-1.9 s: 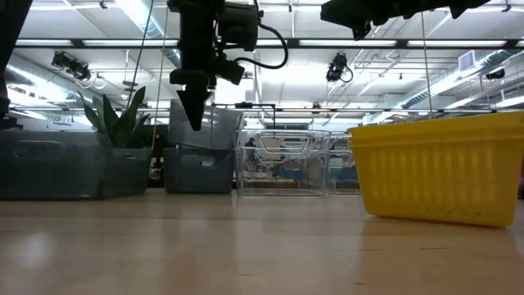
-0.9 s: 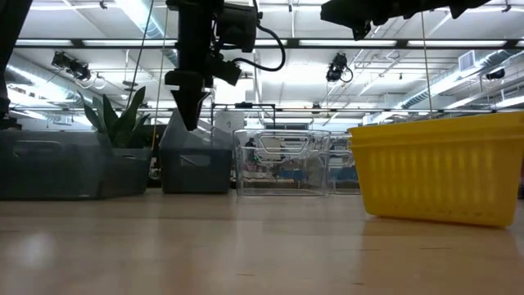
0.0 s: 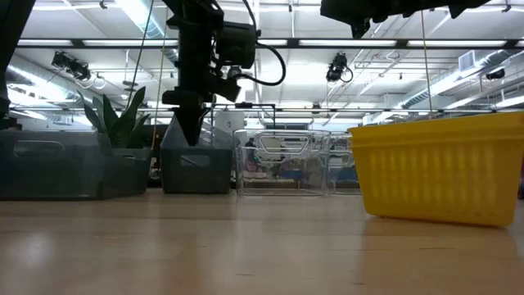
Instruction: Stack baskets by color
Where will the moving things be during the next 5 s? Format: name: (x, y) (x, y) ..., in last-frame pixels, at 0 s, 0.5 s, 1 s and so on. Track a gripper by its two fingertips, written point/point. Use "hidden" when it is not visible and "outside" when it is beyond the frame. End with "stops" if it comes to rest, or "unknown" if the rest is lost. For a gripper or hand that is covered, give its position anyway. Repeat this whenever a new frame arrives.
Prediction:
gray translucent basket: (196, 148) (199, 146) (199, 144) (198, 150) (197, 157) (196, 161) stops
robot's left gripper: (193, 142)/(191, 143) (196, 144)/(195, 144) (196, 144)/(195, 144) (202, 133)/(201, 133) (199, 103)/(196, 100) (123, 114)/(112, 109) (85, 108)/(68, 103) (95, 104)/(83, 103) (80, 126)/(64, 126) (61, 153)/(47, 155) (49, 159)/(48, 159)

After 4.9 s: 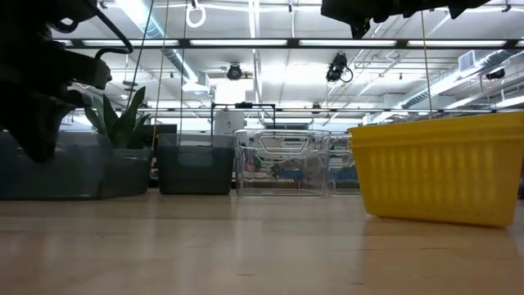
gray translucent basket: (196, 161) (196, 161) (196, 161) (196, 161) (196, 161) (187, 161) (181, 161) stops
gray translucent basket: (195, 170) (195, 170) (195, 170) (195, 170) (195, 170) (187, 170) (180, 170) stops
gray translucent basket: (72, 166) (83, 132) (107, 88) (151, 78) (185, 103) (183, 129) (182, 150) stops
robot's left gripper: (51, 159)/(46, 160) (71, 126)/(71, 126) (109, 81)/(109, 81) (153, 74)/(153, 74) (185, 97)/(185, 97) (181, 130)/(180, 131) (180, 130)/(178, 131) (197, 108)/(195, 109) (203, 83)/(204, 81) (186, 82)/(186, 79) (167, 85)/(166, 80)
robot's right gripper: (322, 4)/(320, 10) (322, 4)/(320, 10) (322, 4)/(320, 10) outside/(319, 6) outside/(319, 6) outside/(319, 6) (322, 2)/(320, 8) (326, 17)/(323, 23) (318, 30)/(315, 36) (274, 77)/(274, 81) (262, 91)/(264, 96)

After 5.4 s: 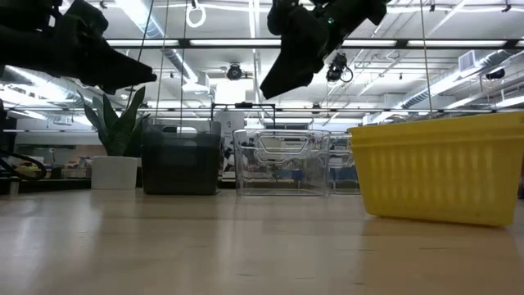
clear plastic basket: (282, 162) (282, 162) (282, 162) (282, 162) (282, 162) (282, 162) (282, 162) (282, 162) (281, 154) (281, 142) (280, 129)
robot's left gripper: (155, 79)/(152, 73) (143, 83)/(140, 79) (138, 72)/(136, 70) (138, 65)/(136, 62) stops
robot's right gripper: (262, 89)/(264, 96) (262, 81)/(265, 89) (273, 82)/(275, 90) (266, 102)/(269, 109) (242, 109)/(247, 115) (253, 116)/(255, 120) (268, 127)/(270, 129) (281, 153)/(281, 152) (282, 154)/(282, 154) (284, 153)/(284, 153) (279, 118)/(279, 118)

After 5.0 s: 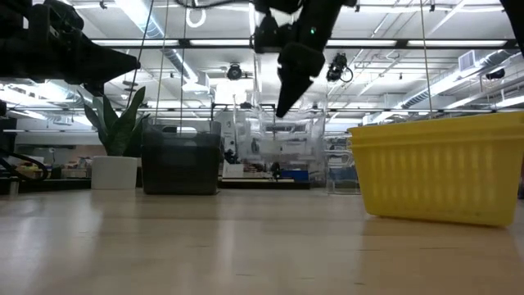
clear plastic basket: (280, 129) (301, 103) (329, 94) (347, 102) (347, 122) (341, 137) (341, 148) (345, 149) stops
clear plastic basket: (357, 164) (355, 164) (355, 164) (354, 164) (350, 164) (341, 164) (341, 164) (345, 164) stops
robot's right gripper: (279, 118)/(279, 118) (298, 95)/(298, 95) (332, 84)/(331, 84) (355, 87)/(355, 87) (358, 111)/(358, 111) (345, 122)/(345, 123) (349, 132)/(347, 134) (389, 121)/(385, 125) (402, 94)/(398, 98) (466, 101)/(458, 105) (482, 143)/(471, 141)

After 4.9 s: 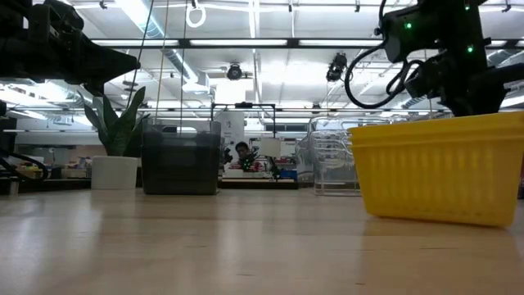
clear plastic basket: hidden hidden (450, 141) (425, 108) (387, 84) (358, 87) (357, 107) (357, 114) (355, 128) (355, 133) (355, 133)
robot's right gripper: (484, 138)/(473, 136) (469, 154)/(462, 152) (468, 150)/(467, 150) (425, 91)/(425, 91) (377, 60)/(376, 60) (353, 72)/(353, 72) (352, 92)/(352, 92) (344, 100)/(344, 100) (332, 103)/(331, 106) (304, 82)/(304, 87) (297, 95)/(296, 99)

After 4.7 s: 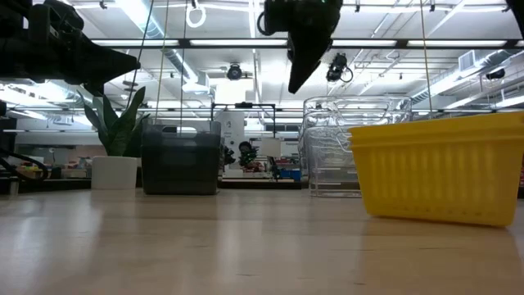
robot's right gripper: (293, 86)/(292, 91) (303, 87)/(302, 92) (333, 72)/(332, 79) (349, 65)/(346, 73) (365, 77)/(363, 87) (371, 81)/(369, 90) stops

